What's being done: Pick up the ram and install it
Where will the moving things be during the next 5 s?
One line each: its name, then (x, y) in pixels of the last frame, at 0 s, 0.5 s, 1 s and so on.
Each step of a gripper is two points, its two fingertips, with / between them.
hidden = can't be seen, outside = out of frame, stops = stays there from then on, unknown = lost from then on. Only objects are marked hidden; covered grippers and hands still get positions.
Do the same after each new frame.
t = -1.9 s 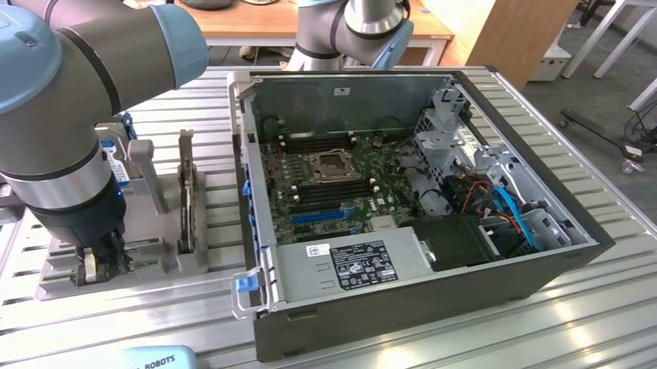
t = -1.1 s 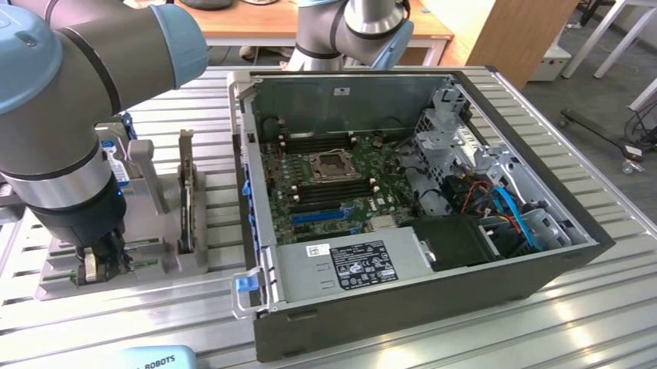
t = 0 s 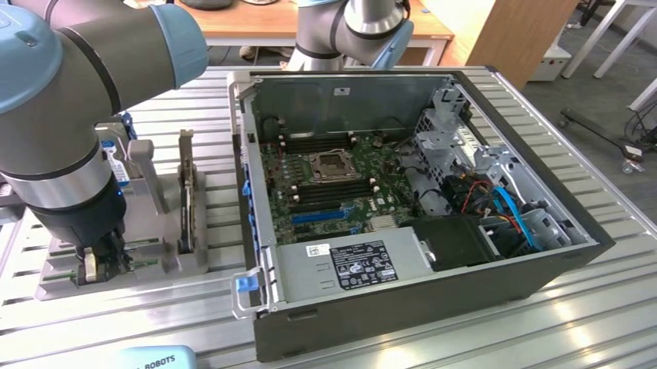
green RAM stick: (101, 272) (101, 272) (101, 272) (101, 272) (100, 271) (100, 270) (97, 268) (94, 262) (90, 257) (85, 250) (79, 243)
gripper: (120, 266)/(119, 272) (120, 267)/(119, 270) (119, 268)/(119, 269) (119, 268)/(119, 269) (119, 268)/(119, 269) (118, 266)/(118, 267) (116, 262)/(115, 263) (113, 258)/(113, 259) (109, 251)/(109, 253) (104, 244)/(104, 246) (99, 237)/(99, 238)

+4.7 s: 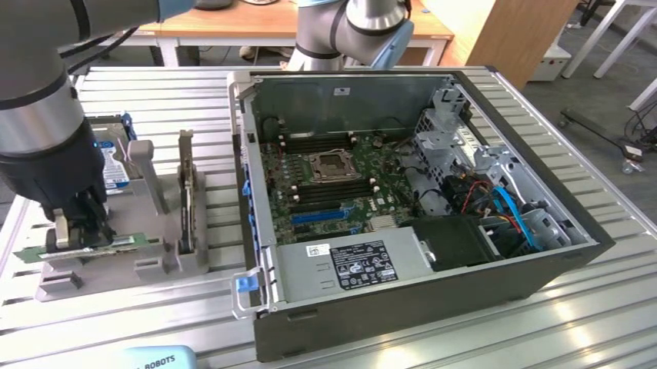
green RAM stick: (82, 247) (76, 241) (71, 234) (65, 227) (59, 219) (54, 211) (49, 202) (44, 193) (40, 187) (37, 181) (34, 175)
gripper: (102, 241)/(102, 243) (98, 234)/(97, 235) (93, 227)/(93, 228) (88, 219)/(88, 221) (83, 211)/(82, 212) (77, 202)/(76, 203) (71, 193)/(71, 194) (65, 184)/(65, 185) (59, 175)/(59, 176) (54, 167)/(53, 168) (50, 161)/(50, 162)

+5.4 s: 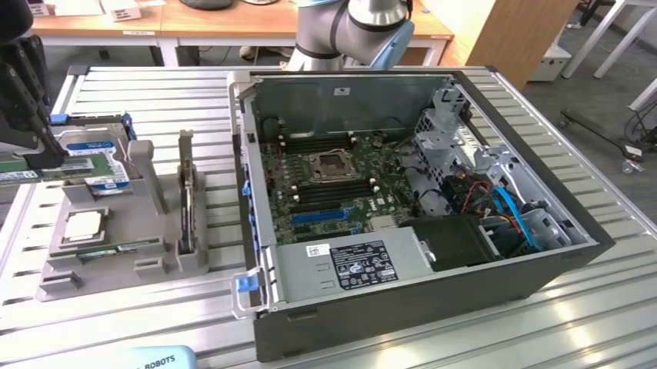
green RAM stick: (31, 170) (33, 170) (34, 169) (34, 168) (34, 165) (42, 165) (50, 164) (61, 164) (74, 163) (88, 161) (106, 160)
gripper: (50, 161)/(50, 162) (55, 160)/(54, 162) (57, 160)/(56, 162) (55, 157)/(54, 159) (54, 156)/(54, 157) (58, 156)/(57, 157) (73, 155)/(72, 156) (88, 154)/(88, 155) (103, 152)/(103, 154) (120, 151)/(119, 153) (136, 150)/(136, 152)

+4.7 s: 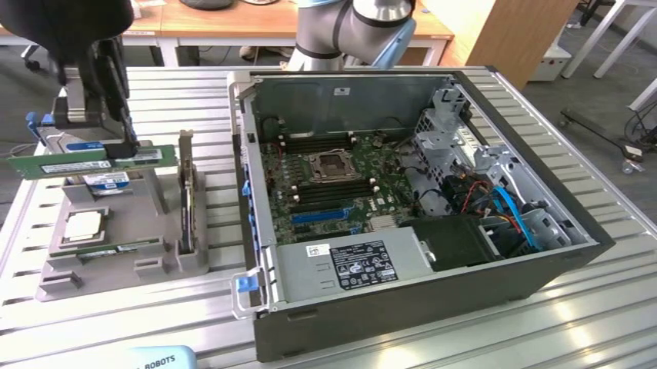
green RAM stick: (93, 161) (115, 159) (136, 158) (158, 157) (179, 155) (200, 153) (222, 152) (242, 150) (262, 148) (283, 147) (303, 145)
gripper: (126, 151)/(126, 152) (143, 150)/(143, 151) (163, 148)/(163, 150) (184, 147)/(184, 148) (204, 146)/(204, 147) (224, 144)/(224, 146) (245, 143)/(246, 144) (265, 142)/(265, 143) (283, 140)/(284, 141) (304, 139)/(304, 140) (323, 137)/(324, 138)

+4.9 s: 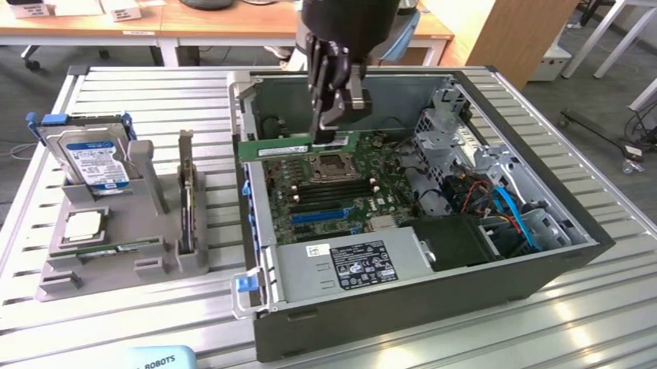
green RAM stick: (300, 146) (318, 144) (336, 143) (350, 142) (359, 141) (362, 141) (360, 138) (357, 133) (354, 128) (351, 124) (349, 120)
gripper: (320, 138)/(320, 139) (338, 136)/(338, 137) (355, 135)/(356, 136) (370, 134)/(371, 135) (380, 133)/(380, 134) (382, 133)/(383, 134) (380, 130)/(381, 131) (377, 125)/(377, 126) (373, 120)/(374, 121) (370, 116)/(371, 117) (367, 112)/(367, 113)

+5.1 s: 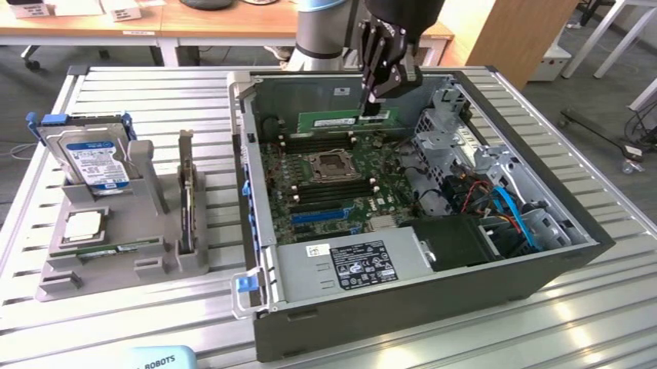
green RAM stick: (348, 119) (344, 115) (341, 111) (338, 107) (337, 106) (340, 105) (344, 105) stops
gripper: (366, 111)/(367, 112) (363, 107)/(364, 108) (360, 103)/(361, 104) (357, 99)/(358, 100) (356, 98)/(357, 98) (360, 97)/(360, 98) (363, 97)/(363, 98) stops

